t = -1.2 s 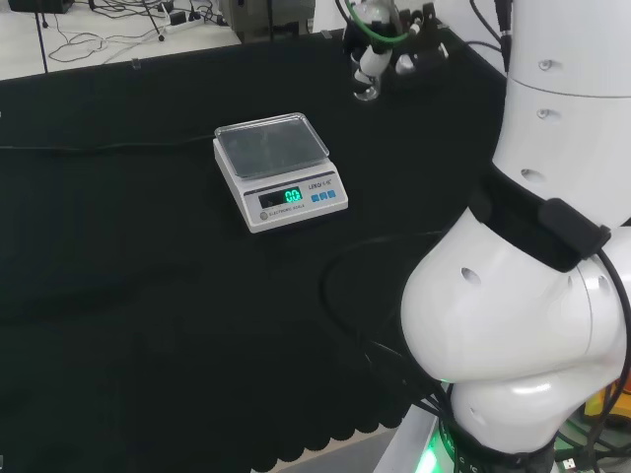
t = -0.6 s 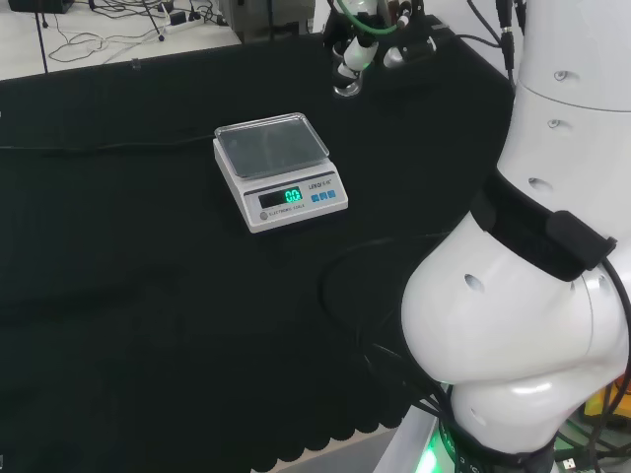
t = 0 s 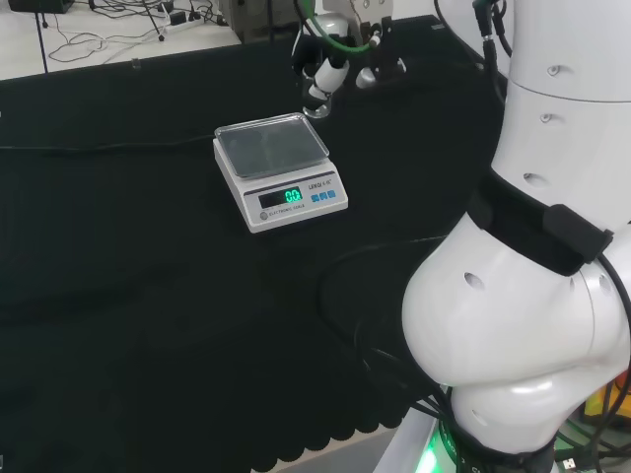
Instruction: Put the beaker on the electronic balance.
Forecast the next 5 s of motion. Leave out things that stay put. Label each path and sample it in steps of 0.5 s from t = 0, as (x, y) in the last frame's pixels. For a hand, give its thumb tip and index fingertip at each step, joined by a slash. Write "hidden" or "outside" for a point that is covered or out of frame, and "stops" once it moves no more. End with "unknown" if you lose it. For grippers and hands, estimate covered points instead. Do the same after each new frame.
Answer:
clear glass beaker: (317, 92) (296, 102) (279, 115) (277, 120) (286, 129) (288, 132) (291, 135) stops
robot hand: (311, 104)/(306, 80) (289, 116)/(284, 91) (271, 129)/(267, 105) (269, 133)/(266, 109) (279, 137)/(275, 115) (281, 139)/(277, 119) (283, 142)/(278, 122) (277, 139)/(271, 112) (281, 144)/(272, 121) (281, 150)/(275, 129) (277, 148)/(273, 128)

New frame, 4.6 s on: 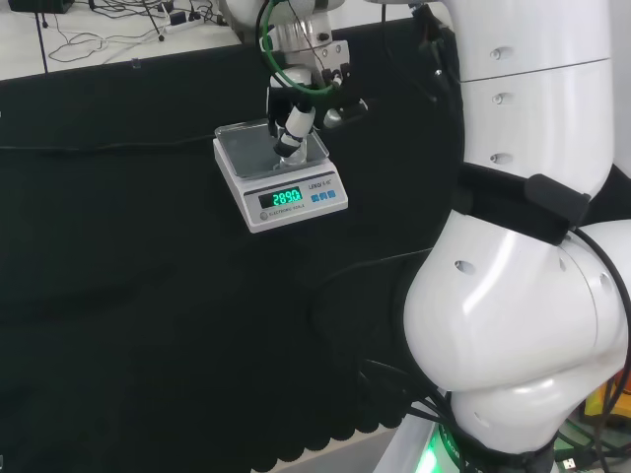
clear glass beaker: (293, 139) (287, 137) (284, 136) (283, 137) (279, 138) (272, 139) (271, 139) (275, 139) stops
robot hand: (281, 151)/(276, 131) (275, 148)/(272, 127) (271, 146)/(268, 125) (267, 146)/(267, 123) (258, 142)/(265, 113) (252, 138)/(256, 99) (253, 135)/(260, 101) (263, 149)/(261, 110) (270, 156)/(262, 113) (272, 134)/(262, 85) (273, 121)/(262, 69)

